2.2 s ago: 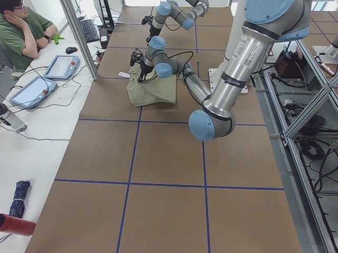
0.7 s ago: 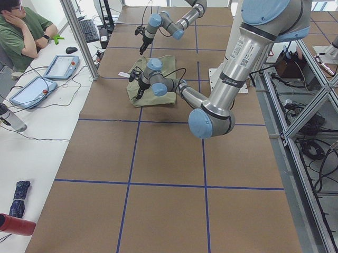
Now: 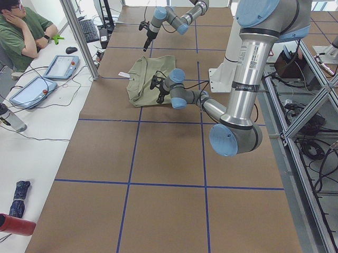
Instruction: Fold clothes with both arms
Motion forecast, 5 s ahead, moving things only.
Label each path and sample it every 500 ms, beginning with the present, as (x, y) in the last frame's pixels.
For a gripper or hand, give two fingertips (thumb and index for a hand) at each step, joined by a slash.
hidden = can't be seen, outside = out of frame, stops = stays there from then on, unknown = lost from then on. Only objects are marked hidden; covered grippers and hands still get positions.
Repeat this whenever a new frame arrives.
olive green shirt: (153, 81) (153, 81) (153, 81) (153, 81) (151, 84) (148, 87) (143, 91) (138, 94) stops
hand on the right: (36, 42)/(37, 48) (36, 42)/(37, 48) (36, 42)/(37, 48) (35, 42)/(37, 48) (35, 42)/(37, 48) (35, 42)/(37, 48) (36, 42)/(37, 48) (36, 42)/(37, 48) (34, 36)/(35, 40) (31, 24)/(30, 25) (27, 14)/(25, 12)
robot's left gripper: (158, 102)/(161, 91) (169, 107)/(170, 97) (172, 106)/(172, 98) (173, 103)/(173, 102) (171, 104)/(171, 103) (146, 114)/(146, 114) (112, 115)/(112, 115) (102, 115)/(103, 113) (109, 110)/(116, 100) (115, 109)/(122, 98) (117, 110)/(124, 99)
robot's right gripper: (145, 52)/(148, 46) (145, 52)/(149, 47) (145, 53)/(149, 47) (146, 53)/(149, 47) (146, 53)/(149, 48) (146, 54)/(150, 48) (147, 55)/(150, 49) (148, 57)/(152, 52) (144, 67)/(150, 64) (149, 74)/(155, 71) (153, 77)/(157, 74)

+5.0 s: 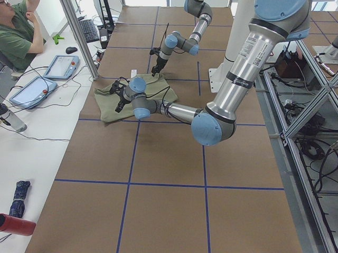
olive green shirt: (136, 96) (141, 93) (146, 91) (154, 87) (163, 83) stops
hand on the left: outside outside (18, 40)/(16, 44) (20, 40)/(18, 44) (22, 40)/(20, 45) (24, 40)/(22, 45) (26, 40)/(23, 45) (26, 40)/(23, 45) (26, 40)/(24, 44) (27, 40)/(24, 44) (33, 39)/(32, 42)
hand on the right: (27, 14)/(25, 12) (27, 19)/(25, 18) (27, 25)/(24, 25) (26, 28)/(23, 29) (26, 30)/(23, 31) outside outside outside outside outside outside
robot's left gripper: (117, 110)/(124, 99) (119, 110)/(125, 99) (120, 110)/(126, 99) (120, 109)/(126, 98) (120, 108)/(126, 97) (121, 107)/(127, 96) (122, 106)/(127, 95) stops
robot's right gripper: (153, 77)/(158, 74) (155, 76)/(155, 76) (159, 72)/(159, 71) (179, 65)/(179, 65) (190, 64)/(190, 64) (185, 64)/(187, 60) (183, 68)/(183, 60) (187, 73)/(186, 66) (190, 75)/(189, 68) (191, 75)/(190, 71) (190, 72)/(190, 72)

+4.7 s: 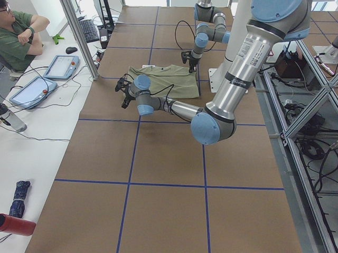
hand on the left: (27, 40)/(24, 44) (37, 38)/(37, 40) (45, 37)/(49, 36) stops
hand on the right: outside outside (24, 18)/(20, 15) (20, 8)/(16, 3) (23, 9)/(19, 4) (25, 11)/(22, 6) (27, 11)/(23, 7) (27, 10)/(24, 6) stops
robot's left gripper: (123, 106)/(129, 95) (124, 106)/(129, 95) (124, 106)/(130, 94) (124, 106)/(130, 94) (126, 102)/(131, 91) (147, 95)/(150, 83) (174, 92)/(172, 79) (188, 94)/(184, 82) (195, 98)/(190, 87) stops
robot's right gripper: (190, 73)/(190, 72) (190, 70)/(190, 70) (192, 65)/(192, 65) (192, 66)/(192, 63) (182, 66)/(183, 59) (178, 61)/(181, 58) (174, 58)/(179, 56) stops

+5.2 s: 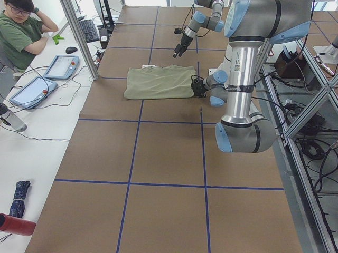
robot's left gripper: (195, 95)/(192, 89) (194, 94)/(193, 90) (194, 92)/(193, 92) (194, 92)/(193, 92) (194, 92)/(193, 92) (194, 92)/(193, 92) (194, 92)/(193, 92) (194, 92)/(193, 92) (194, 92)/(193, 92) (194, 91)/(193, 91) (196, 78)/(196, 78)
robot's right gripper: (174, 58)/(179, 57) (175, 60)/(180, 58) (181, 63)/(186, 62) (186, 69)/(191, 67) (190, 71)/(195, 69) (191, 72)/(195, 70) (192, 72)/(194, 71) (191, 72)/(194, 71) (191, 71)/(192, 71) (191, 71)/(192, 71) (193, 63)/(193, 63)

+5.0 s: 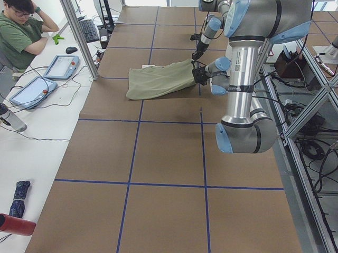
olive green shirt: (161, 81) (172, 78) (176, 78) (174, 79) (171, 81) (170, 82) (168, 83) (167, 83) stops
robot's left gripper: (196, 80)/(195, 79) (204, 61)/(204, 60) (195, 63)/(194, 62) (185, 72)/(185, 71) (178, 75)/(178, 74) (167, 79)/(167, 79) (158, 84)/(158, 84) (155, 87)/(155, 86) (153, 87)/(153, 86) (151, 89)/(152, 84) (148, 91)/(151, 81)
robot's right gripper: (192, 64)/(193, 64) (198, 47)/(198, 47) (185, 51)/(185, 50) (176, 57)/(176, 57) (174, 57)/(174, 57) (166, 63)/(166, 63) (160, 68)/(160, 67) (158, 68)/(158, 67) (157, 67)/(157, 67) (154, 68)/(157, 65) (156, 70)/(161, 65)

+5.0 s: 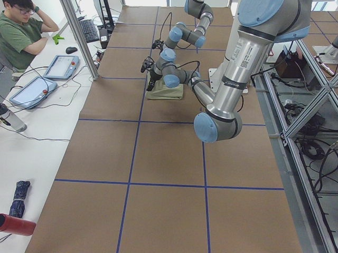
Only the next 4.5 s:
hand on the right: (30, 7)/(25, 2) (31, 7)/(26, 2) (30, 9)/(26, 4) (30, 7)/(26, 2) (29, 6)/(25, 1) (28, 6)/(24, 1) (24, 6)/(20, 1) (22, 8)/(18, 3) (21, 11)/(18, 5) (21, 13)/(17, 7)
robot's right gripper: (155, 70)/(160, 64) (156, 71)/(159, 67) (154, 70)/(156, 67) (153, 68)/(153, 68) (148, 66)/(148, 66) (145, 67)/(146, 65) (145, 61)/(148, 55) (147, 56)/(150, 50) stops

